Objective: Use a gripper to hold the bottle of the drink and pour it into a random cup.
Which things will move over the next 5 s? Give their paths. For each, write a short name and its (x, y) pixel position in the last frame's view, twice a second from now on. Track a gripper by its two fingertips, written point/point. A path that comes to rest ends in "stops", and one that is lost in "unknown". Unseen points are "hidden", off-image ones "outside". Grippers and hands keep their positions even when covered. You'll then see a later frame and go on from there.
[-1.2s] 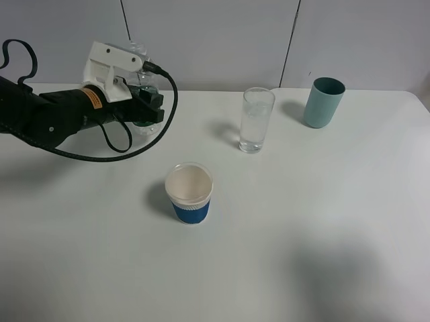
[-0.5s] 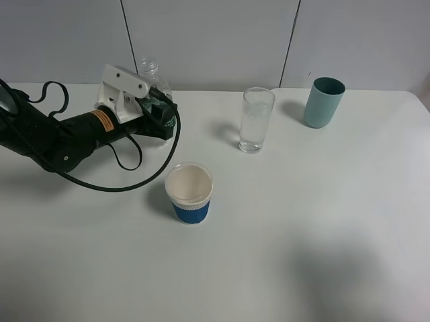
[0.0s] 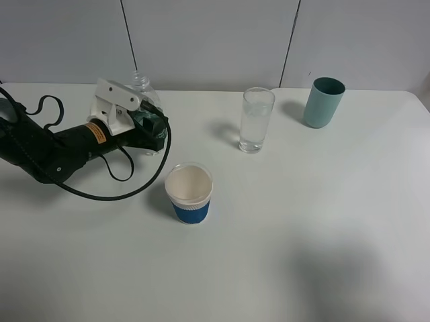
black gripper: (167, 127)/(144, 115) (169, 130)/(146, 119) (176, 130)/(140, 114) (169, 133)/(125, 115) (146, 71)/(95, 51) outside outside outside outside outside outside

